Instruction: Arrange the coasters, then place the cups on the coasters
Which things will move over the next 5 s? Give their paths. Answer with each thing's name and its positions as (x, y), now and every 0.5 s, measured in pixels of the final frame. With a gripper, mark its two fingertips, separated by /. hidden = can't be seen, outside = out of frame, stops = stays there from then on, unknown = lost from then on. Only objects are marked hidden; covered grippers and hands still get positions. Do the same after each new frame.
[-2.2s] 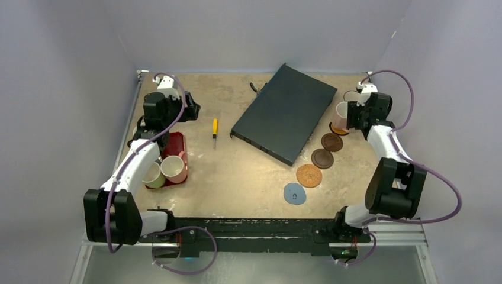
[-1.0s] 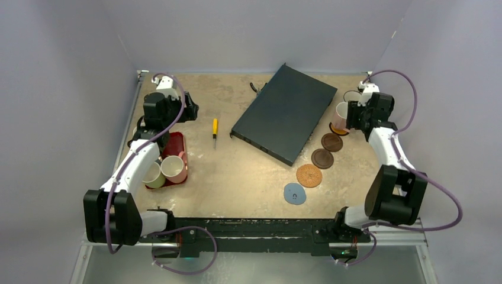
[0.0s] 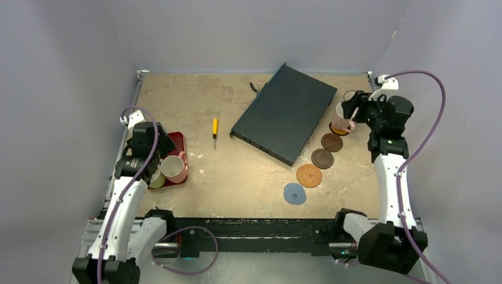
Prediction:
salmon pink mug: (174, 169) (174, 169) (174, 169) (174, 167) (176, 157) (185, 152) (205, 157) (209, 160) (211, 161) (214, 162) (238, 148)
robot's left gripper: (155, 150)/(169, 142) (157, 172)/(169, 161) (167, 177)/(172, 171) (172, 179)/(174, 177) (171, 178)/(171, 178) (176, 153)/(177, 153) (198, 159)/(199, 159) (202, 163)/(203, 163) (206, 166)/(207, 166) (205, 162)/(210, 163) (191, 144)/(209, 144)
robot's right gripper: (344, 101)/(359, 102) (340, 101)/(354, 102) (341, 100)/(355, 101) (341, 99)/(355, 100) (337, 99)/(352, 98) (290, 112)/(302, 102) (237, 153)/(245, 139) (218, 176)/(223, 161) (222, 173)/(224, 167) (226, 172)/(227, 170) (248, 158)/(249, 156)

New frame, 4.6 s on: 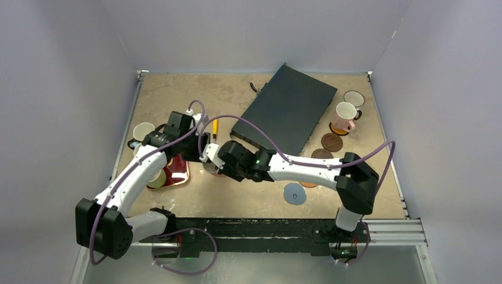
salmon pink mug: (214, 162) (243, 145) (299, 118) (329, 116) (332, 125) (334, 130) (334, 131) (334, 131) (335, 133) stops
robot's left gripper: (203, 159)/(212, 160) (189, 143)/(208, 143) (187, 136)/(206, 136) (190, 128)/(210, 128) (191, 132)/(210, 134) stops
robot's right gripper: (229, 172)/(229, 170) (253, 154)/(254, 153) (302, 129)/(304, 129) (329, 128)/(331, 127) (332, 139)/(333, 139) (334, 142)/(336, 142) (334, 143)/(336, 143) (334, 142)/(335, 142) (331, 143)/(338, 143) (330, 143)/(345, 143) (335, 129)/(355, 131)

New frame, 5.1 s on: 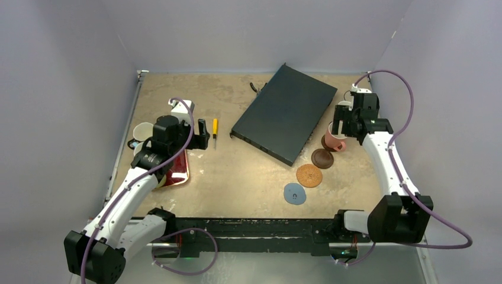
robot's right gripper: (336, 127)/(358, 130) (336, 128)/(356, 132) (333, 132)/(349, 136) (332, 131)/(348, 135) (335, 128)/(355, 132) (333, 133)/(346, 136) (328, 138)/(341, 141) (324, 140)/(337, 142) stops

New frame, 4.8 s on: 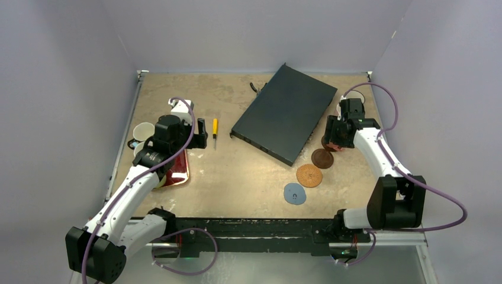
robot's left gripper: (187, 132)/(207, 134) (184, 132)/(204, 132) (146, 124)/(163, 116) (122, 130)/(132, 122) (131, 134)/(135, 129) (134, 135)/(138, 131) (133, 131)/(135, 130) (135, 129)/(136, 129) stops
robot's right gripper: (326, 140)/(340, 143) (320, 135)/(338, 138) (319, 116)/(338, 116) stops

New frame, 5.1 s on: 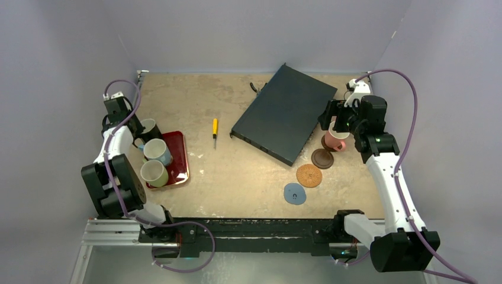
black mug with white inside: (147, 132) (147, 134) (147, 133) (147, 131) (151, 122) (174, 112) (210, 139) (229, 160) (233, 163) (236, 161) (245, 156)
robot's left gripper: (137, 130)/(138, 130) (133, 136)/(140, 132) (138, 133)/(144, 131) (141, 136)/(142, 136) (129, 126)/(129, 125) (155, 107)/(155, 106) (206, 147)/(207, 147) (222, 164)/(223, 164) (224, 166)/(225, 166) (223, 168)/(224, 167) (225, 161)/(238, 155)
robot's right gripper: (320, 116)/(338, 115) (320, 116)/(338, 115) (319, 116)/(338, 116) (319, 117)/(338, 116) (319, 117)/(338, 116) (311, 116)/(327, 114) (265, 130)/(280, 127) (239, 153)/(254, 148) (236, 157)/(244, 154) (237, 156)/(237, 156) (254, 147)/(255, 147)

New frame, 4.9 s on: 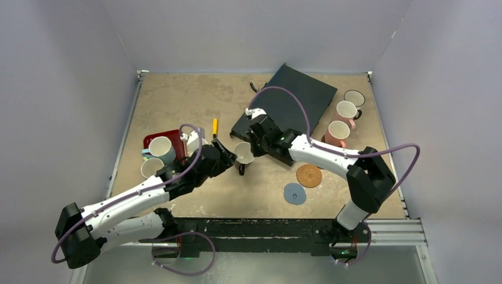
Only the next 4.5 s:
black mug with white inside: (244, 155) (249, 161) (253, 166) (252, 166) (252, 166) (252, 166) (252, 165) (252, 166) (257, 165) (279, 148)
robot's left gripper: (225, 162)/(235, 156) (211, 136)/(224, 130) (192, 122)/(206, 117) (175, 117)/(191, 114) (170, 121)/(186, 117) stops
robot's right gripper: (250, 149)/(250, 149) (255, 153)/(255, 153) (254, 155)/(254, 155) (247, 150)/(258, 141) (248, 156)/(261, 153) (251, 161)/(261, 160) (253, 161)/(264, 160) (256, 164)/(262, 163) (263, 163)/(263, 163) (301, 144)/(301, 144)

